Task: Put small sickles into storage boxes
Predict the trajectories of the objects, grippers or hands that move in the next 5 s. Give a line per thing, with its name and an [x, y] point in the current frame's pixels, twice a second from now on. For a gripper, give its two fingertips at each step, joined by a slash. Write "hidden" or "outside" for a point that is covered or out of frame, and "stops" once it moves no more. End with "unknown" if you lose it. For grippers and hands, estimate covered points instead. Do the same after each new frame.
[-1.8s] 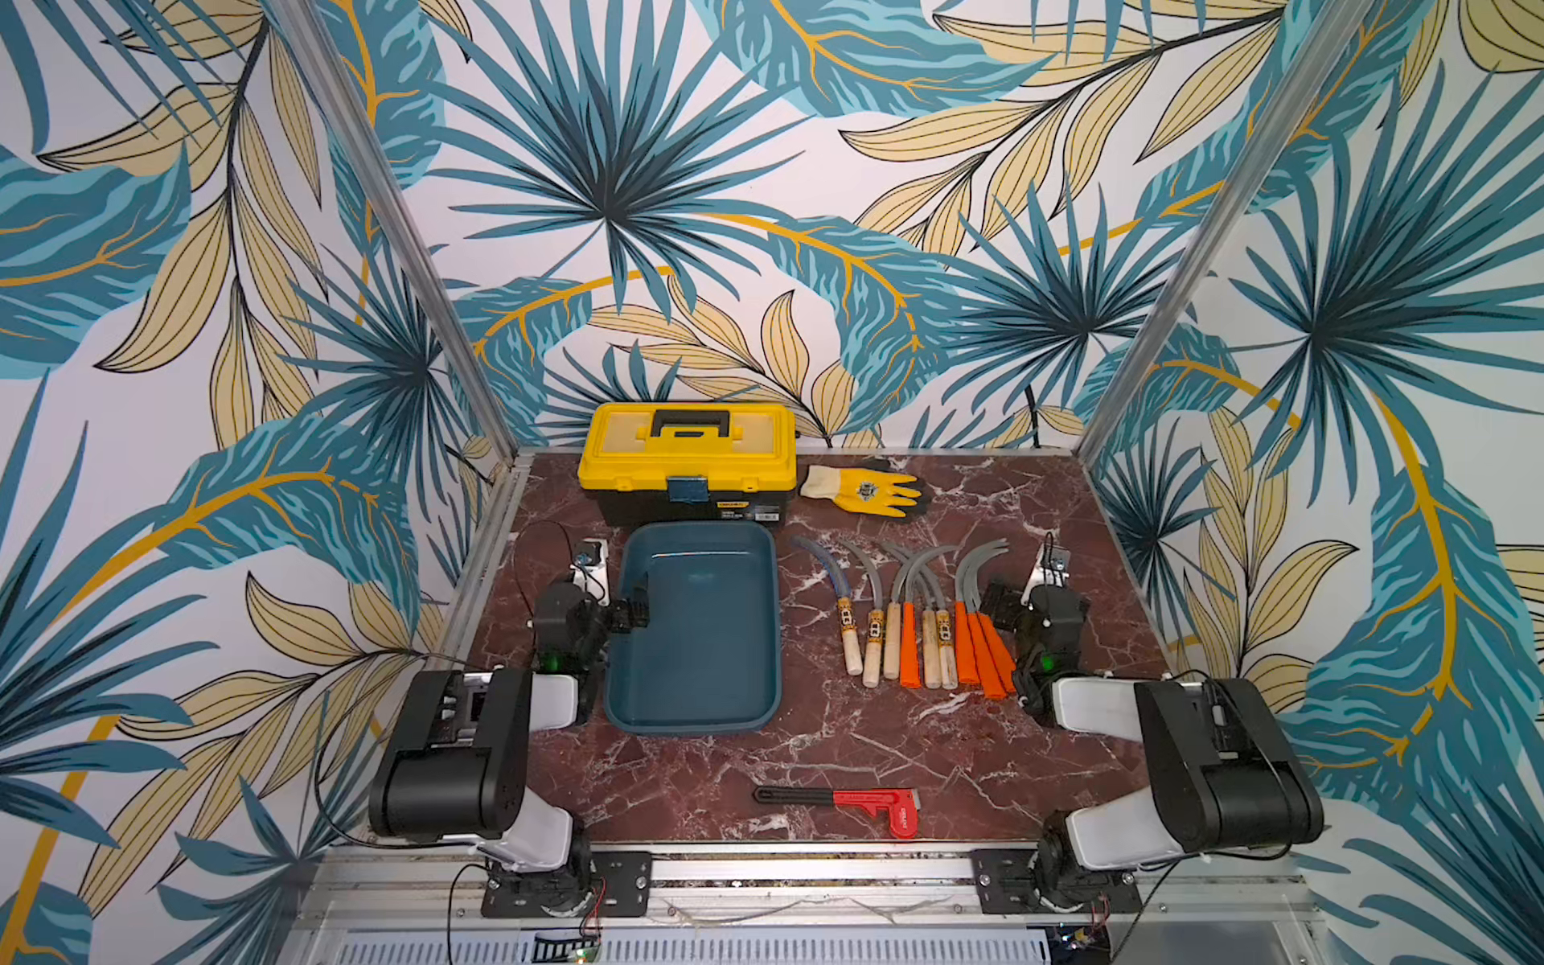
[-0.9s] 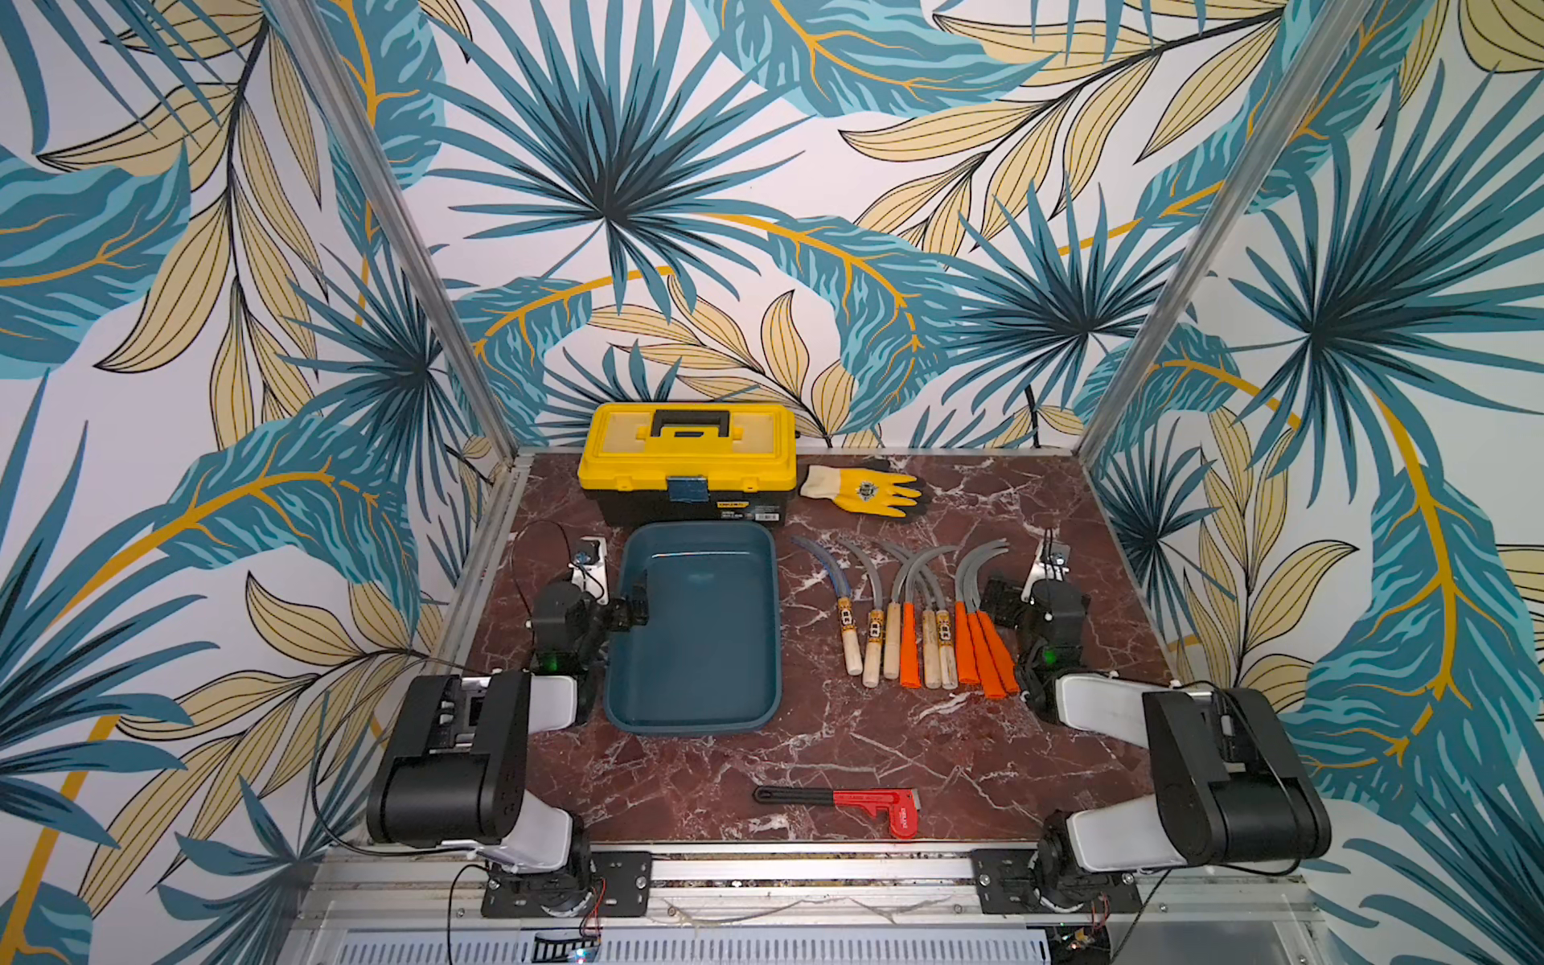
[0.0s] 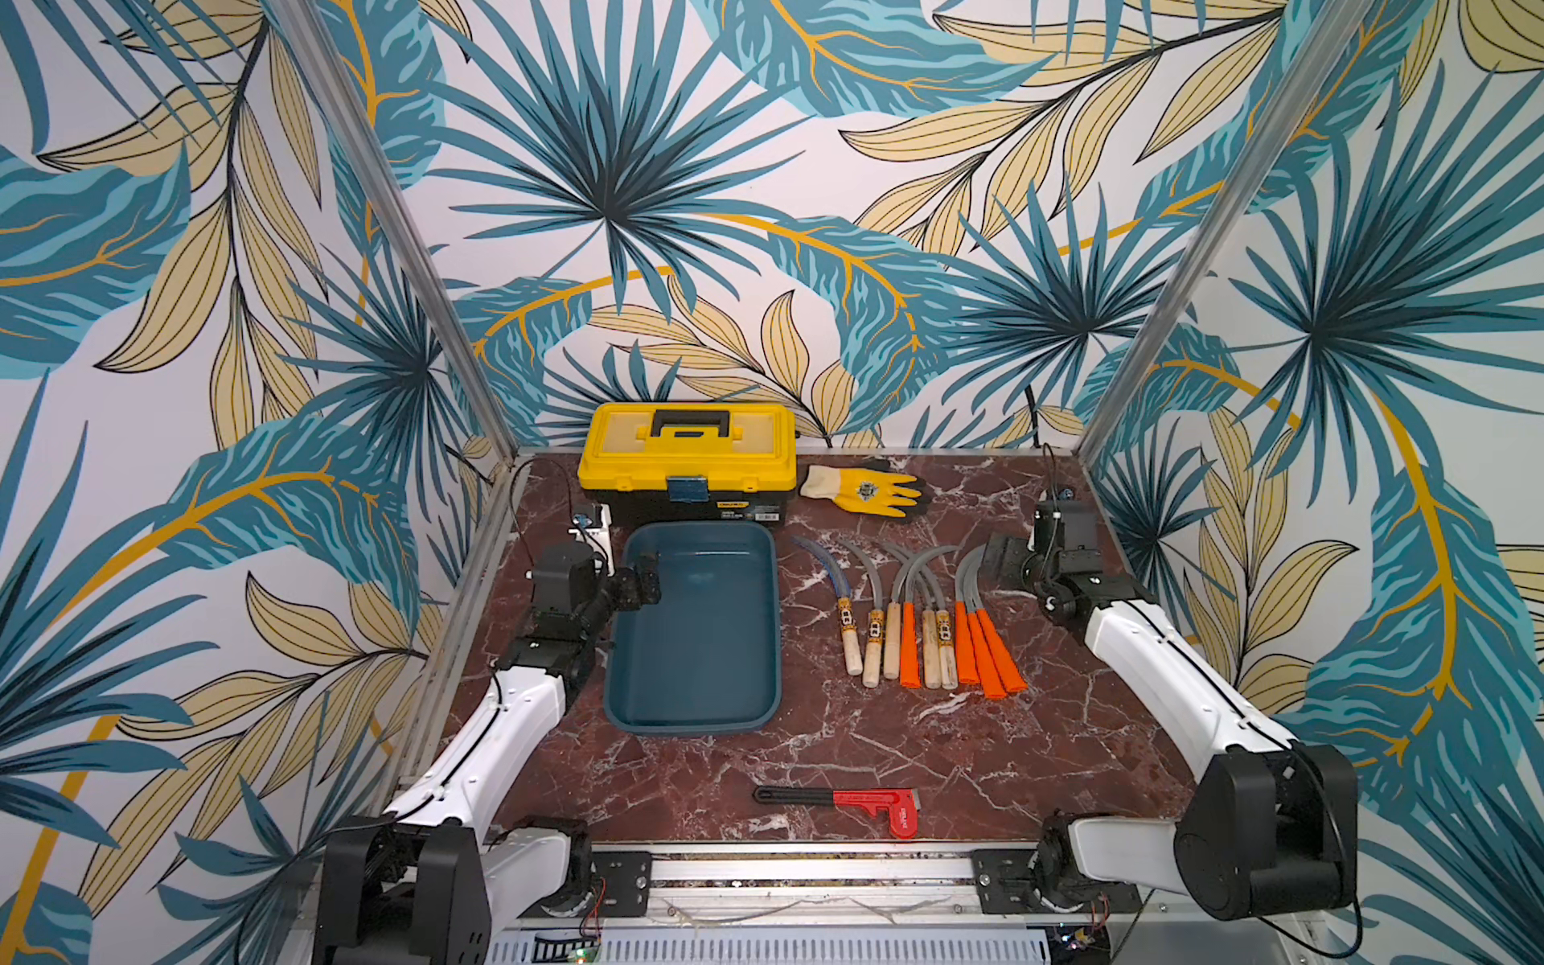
left gripper: [659, 567]/[659, 598] [686, 581]/[686, 608] [714, 596]/[714, 618] [731, 603]/[733, 621] [740, 604]/[742, 621] [741, 603]/[743, 620] [740, 604]/[741, 621] [738, 606]/[738, 622] [737, 606]/[737, 622] stops
right gripper: [984, 548]/[987, 577] [937, 561]/[940, 590] [890, 574]/[893, 603] [847, 579]/[851, 608] [830, 594]/[856, 610] [828, 610]/[869, 613] [831, 618]/[864, 618] [836, 622]/[858, 622] [844, 621]/[864, 621] [852, 618]/[871, 618] [846, 609]/[865, 609]

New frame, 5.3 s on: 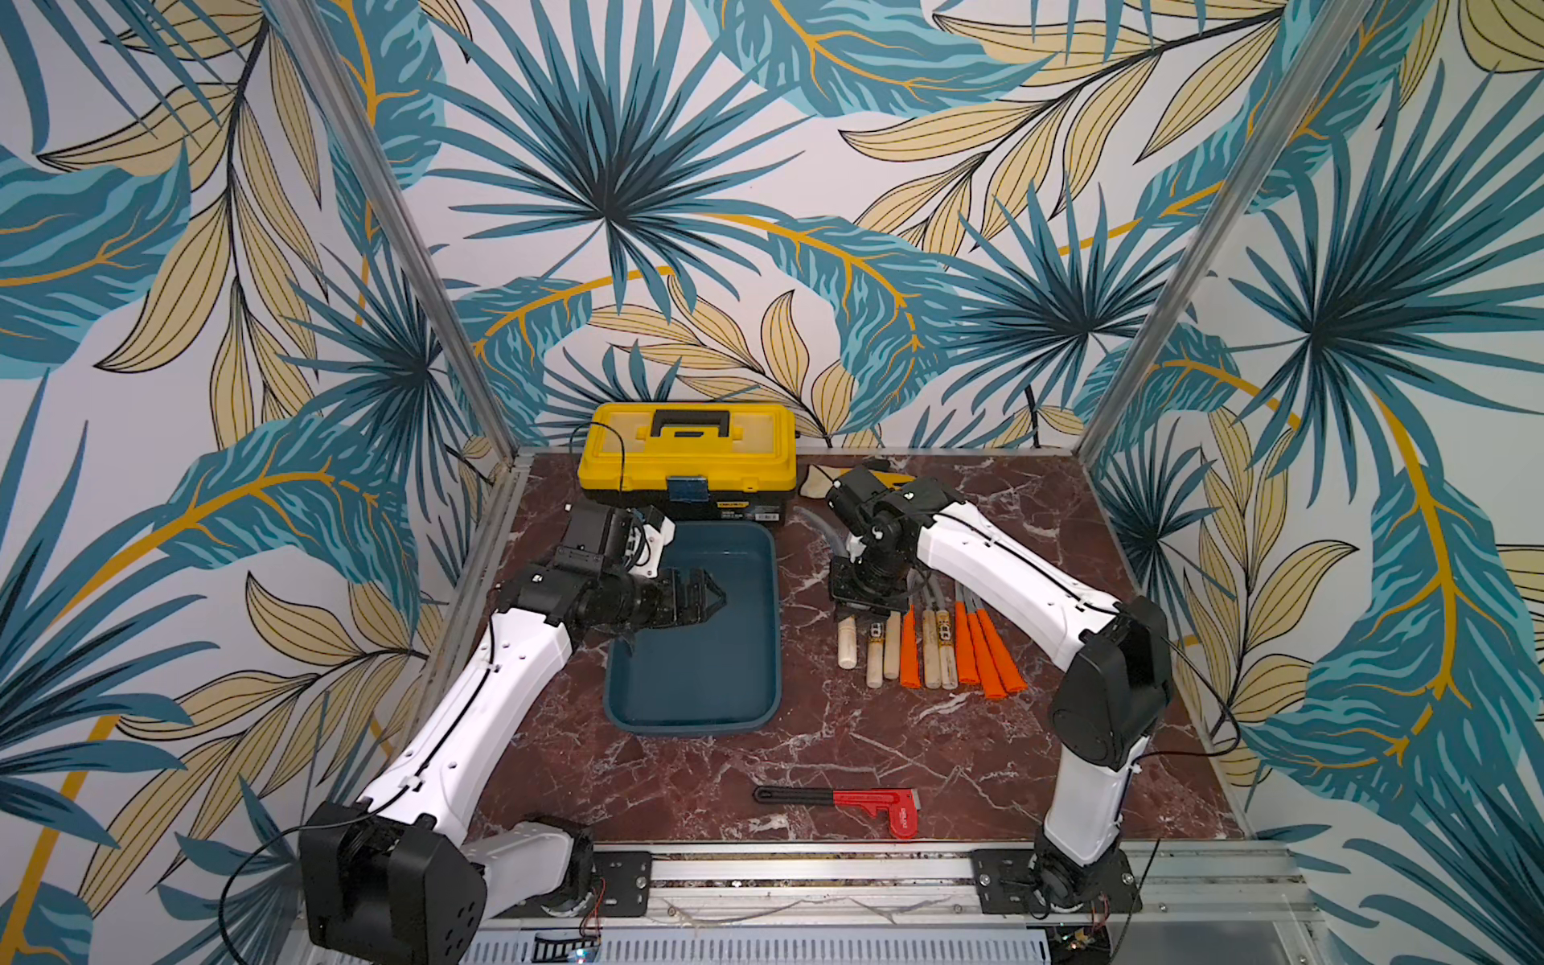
teal plastic storage box: [695, 627] [695, 627] [695, 627] [695, 627] [695, 627] [697, 627] [697, 627] [697, 627] [697, 627] [703, 627] [728, 624]
wooden-handled sickle with bluish blade: [839, 581] [789, 586] [759, 585] [744, 592] [741, 606] [733, 627] [733, 630] [733, 630] [733, 630] [738, 629] [759, 626]
left gripper: [724, 589]/[724, 606] [704, 591]/[702, 608] [691, 600]/[689, 617] [688, 603]/[686, 620] [685, 603]/[683, 620] [688, 603]/[685, 620] [690, 601]/[688, 618] [675, 593]/[673, 613] [661, 599]/[661, 619] [677, 614]/[678, 634] [708, 619]/[711, 638]
right gripper: [837, 603]/[856, 603] [789, 608]/[808, 608] [758, 607]/[777, 607] [741, 612]/[761, 612] [738, 622]/[757, 622] [731, 625]/[762, 627] [717, 589]/[748, 603] [745, 586]/[762, 610] [782, 579]/[797, 605] [807, 589]/[826, 611] [827, 600]/[856, 615]

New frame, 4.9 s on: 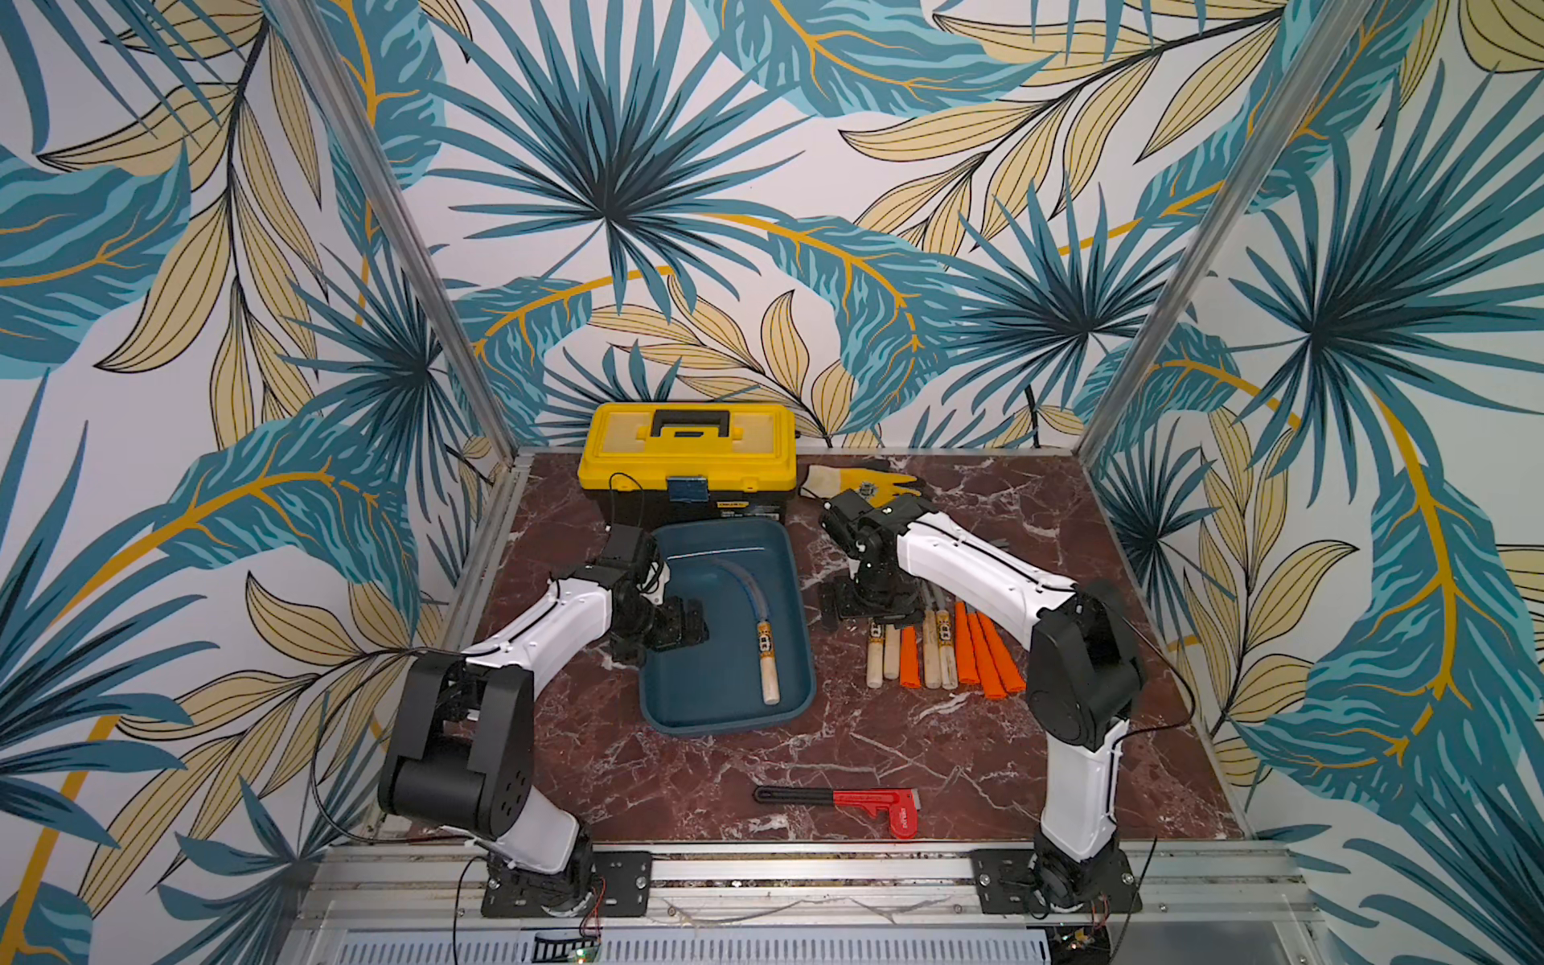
teal plastic storage box: [724, 625] [745, 619] [758, 615] stops
wooden-handled sickle with bluish blade: [755, 627] [776, 623] [790, 620] stops
wooden-handled sickle with label: [873, 610] [873, 610] [873, 610] [873, 610] [871, 610] [871, 610] [883, 598] [880, 587] [877, 576] [859, 572] [818, 578]
left gripper: [704, 620]/[707, 639] [724, 612]/[726, 632] [733, 607]/[735, 626] [733, 607]/[735, 626] [770, 615]/[770, 634] [777, 618]/[777, 637] [777, 618]/[777, 637] [776, 611]/[775, 630] [775, 605]/[773, 624] [760, 596]/[757, 615] [741, 614]/[738, 632]
right gripper: [823, 598]/[852, 615] [842, 604]/[874, 615] [856, 611]/[889, 617] [860, 618]/[890, 620] [864, 622]/[888, 622] [866, 622]/[885, 622] [878, 610]/[898, 610] [876, 600]/[896, 600] [874, 590]/[894, 590] [859, 586]/[878, 586] [818, 593]/[838, 593]

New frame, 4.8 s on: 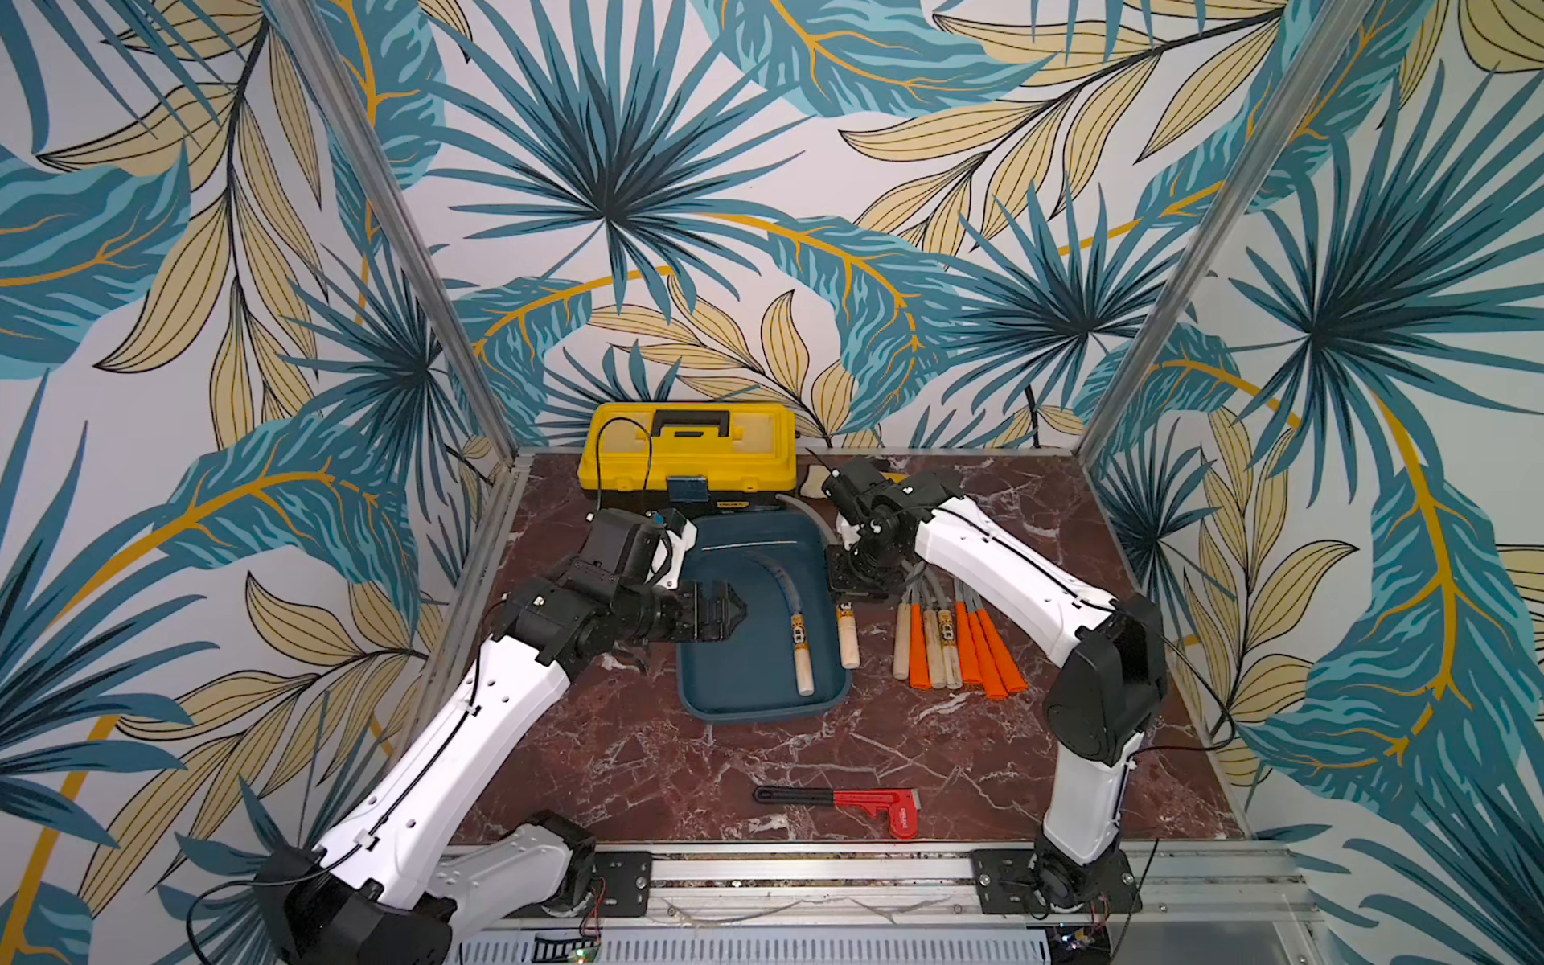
wooden-handled sickle with label: [835, 574] [794, 584] [772, 598] [777, 620] [787, 623] stops
left gripper: [745, 603]/[743, 622] [733, 630]/[731, 647] [731, 639]/[729, 656] [731, 642]/[729, 659] [733, 642]/[730, 659] [735, 640]/[732, 657] [739, 632]/[736, 649] [745, 618]/[743, 634] [780, 616]/[773, 634] [808, 615]/[799, 636] [827, 619]/[817, 639]
right gripper: [835, 589]/[854, 589] [794, 598]/[813, 598] [772, 610]/[791, 610] [774, 627]/[794, 627] [780, 627]/[802, 627] [782, 627]/[807, 627] [782, 624]/[811, 624] [787, 601]/[818, 608] [811, 585]/[836, 602] [842, 591]/[865, 612] [867, 603]/[894, 621]

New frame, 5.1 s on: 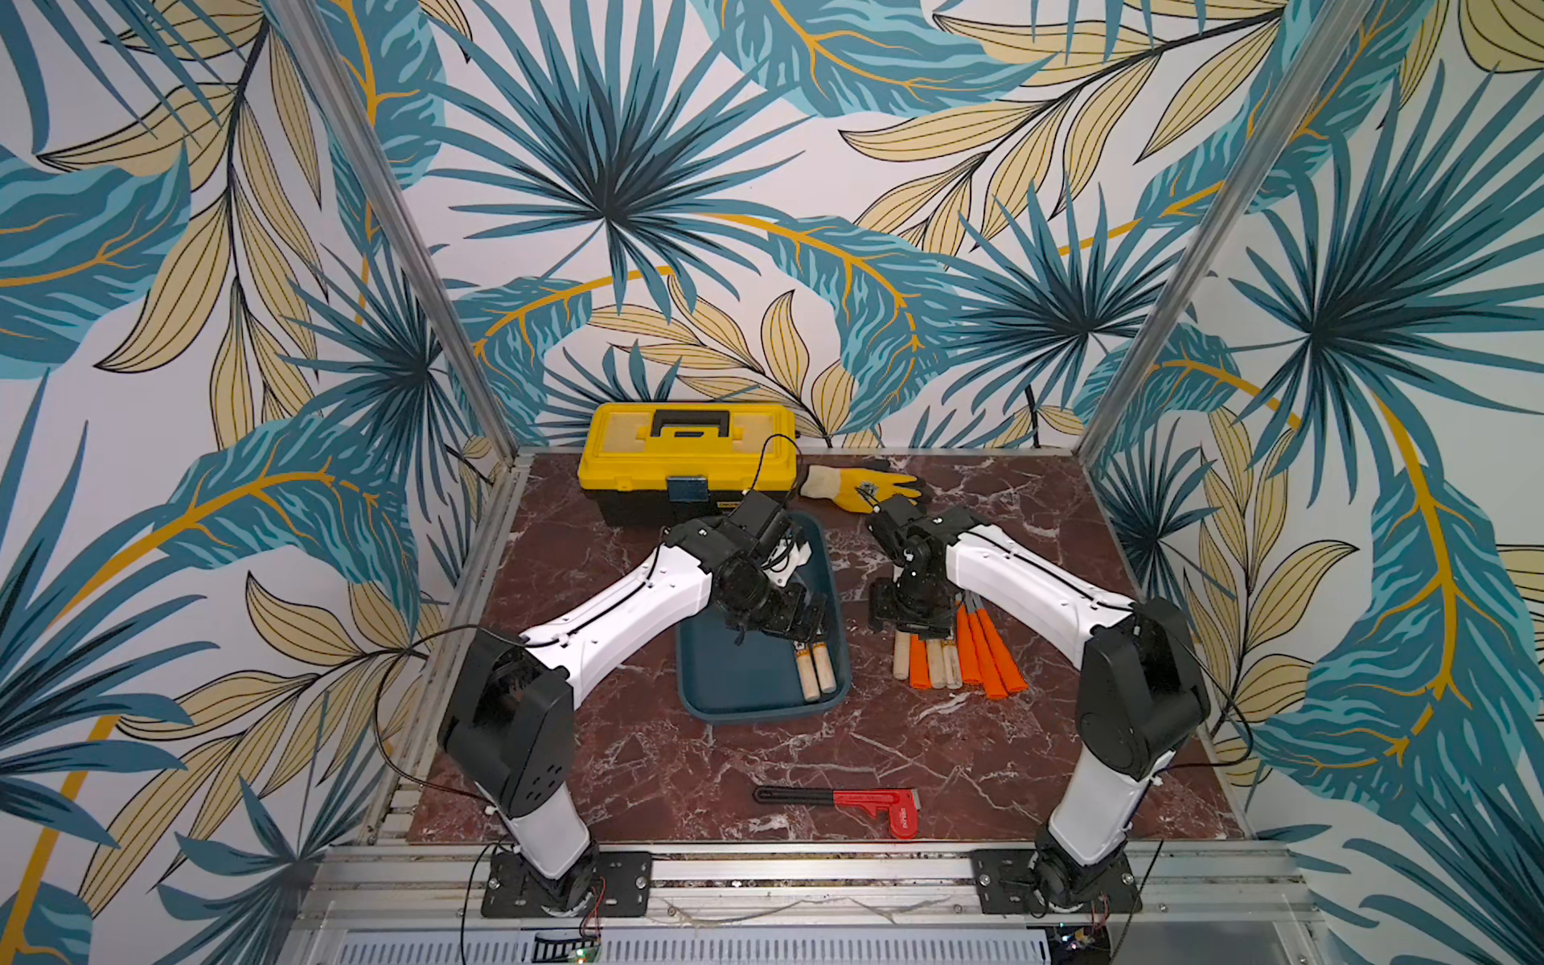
plain wooden-handled sickle: [907, 608] [907, 608] [905, 606] [902, 606] [901, 595] [896, 589] [881, 591] [847, 591] [803, 601] [765, 609] [726, 618]
left gripper: [830, 620]/[820, 639] [842, 620]/[832, 639] [844, 622]/[835, 642] [844, 622]/[835, 642] [838, 624]/[829, 643] [828, 630]/[818, 649] [808, 642]/[799, 661] [777, 663]/[770, 683] [755, 666]/[750, 688] [738, 675]/[732, 698] [721, 685]/[714, 709]
right gripper: [871, 606]/[900, 622] [876, 620]/[907, 627] [883, 627]/[905, 630] [885, 627]/[905, 630] [884, 618]/[903, 621] [879, 614]/[898, 616] [864, 618]/[883, 620] [832, 618]/[852, 620] [789, 630]/[808, 630] [751, 639]/[771, 639] [714, 649]/[733, 649]

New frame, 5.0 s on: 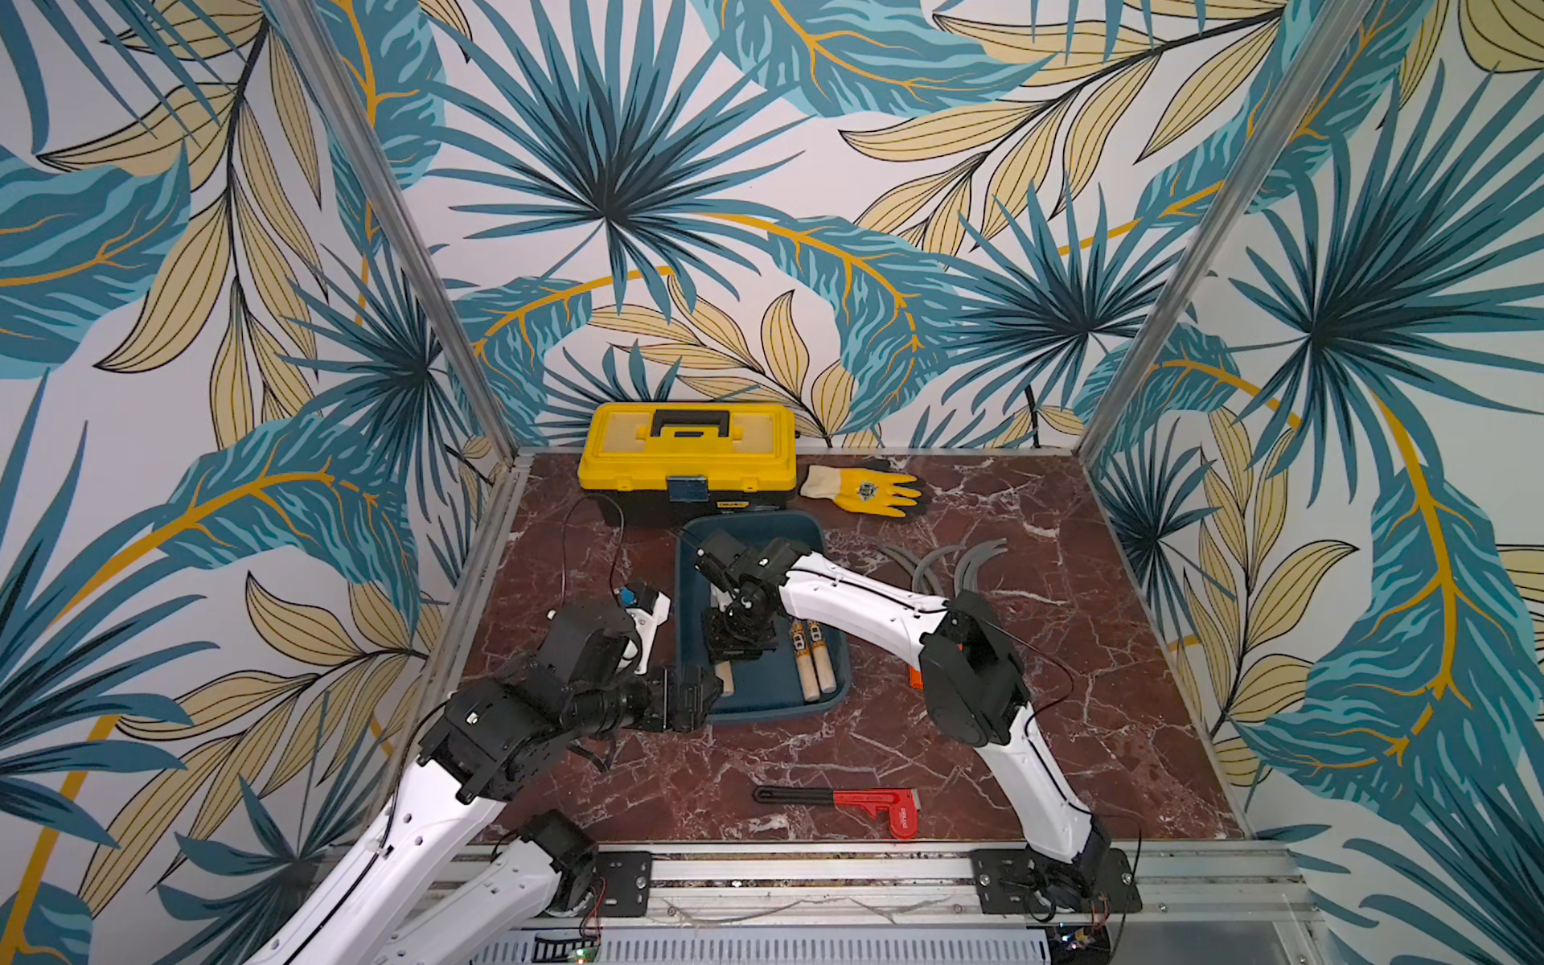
left gripper: [721, 685]/[714, 709] [714, 685]/[707, 709] [721, 683]/[714, 707] [744, 664]/[737, 686] [768, 645]/[760, 665] [796, 634]/[786, 653] [831, 641]/[821, 661] [855, 649]/[845, 669] stops
right gripper: [714, 649]/[733, 649] [700, 656]/[719, 656] [695, 654]/[726, 656] [730, 624]/[755, 635] [765, 593]/[784, 614] [808, 581]/[823, 608] [842, 597]/[857, 626] [866, 625]/[883, 650] [877, 638]/[897, 655] [888, 651]/[911, 660] [897, 659]/[919, 663]

